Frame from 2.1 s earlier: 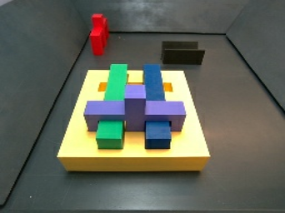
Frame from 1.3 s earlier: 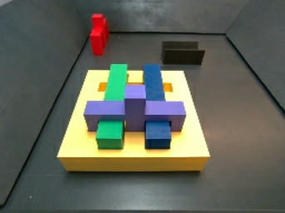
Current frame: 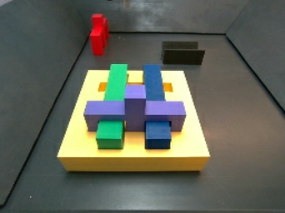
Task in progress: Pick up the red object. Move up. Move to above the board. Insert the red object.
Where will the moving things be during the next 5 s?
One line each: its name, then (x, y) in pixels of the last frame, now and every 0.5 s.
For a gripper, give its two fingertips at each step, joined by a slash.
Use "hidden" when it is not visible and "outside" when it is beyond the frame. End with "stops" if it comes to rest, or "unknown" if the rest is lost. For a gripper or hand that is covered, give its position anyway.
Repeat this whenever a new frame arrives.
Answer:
red three-legged block: (99, 33) (99, 33) (99, 33) (99, 33) (99, 33) (99, 33) (100, 32) (100, 31) (100, 23) (99, 12) hidden
robot gripper: (126, 8)/(110, 0) (114, 15)/(106, 4) (106, 20)/(105, 8) (99, 25)/(102, 14) (96, 27)/(99, 18) (97, 25)/(99, 20) (98, 24)/(99, 18) (98, 22)/(100, 17) (98, 14)/(100, 10) (97, 2)/(99, 0) outside

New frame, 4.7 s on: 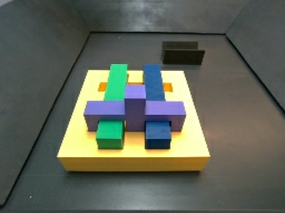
red three-legged block: hidden hidden (134, 0) (149, 0) (139, 0) (139, 0) (145, 7) (144, 28) (139, 48) (138, 49) (135, 47)

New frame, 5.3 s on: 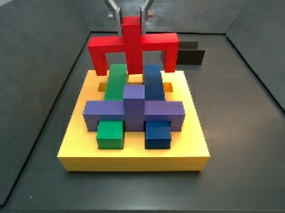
red three-legged block: (133, 46) (132, 48) (136, 48) (134, 52) (134, 56) (135, 60) (136, 65) (136, 65) (135, 64) (135, 64) (134, 65)
robot gripper: (143, 35)/(121, 36) (142, 36)/(119, 37) (147, 37)/(123, 38) (144, 41)/(121, 42) (145, 46)/(122, 46) (146, 50)/(124, 50) (147, 54)/(125, 55) (147, 55)/(125, 55) (146, 54)/(125, 54) (145, 54)/(124, 54) (144, 56)/(123, 56)

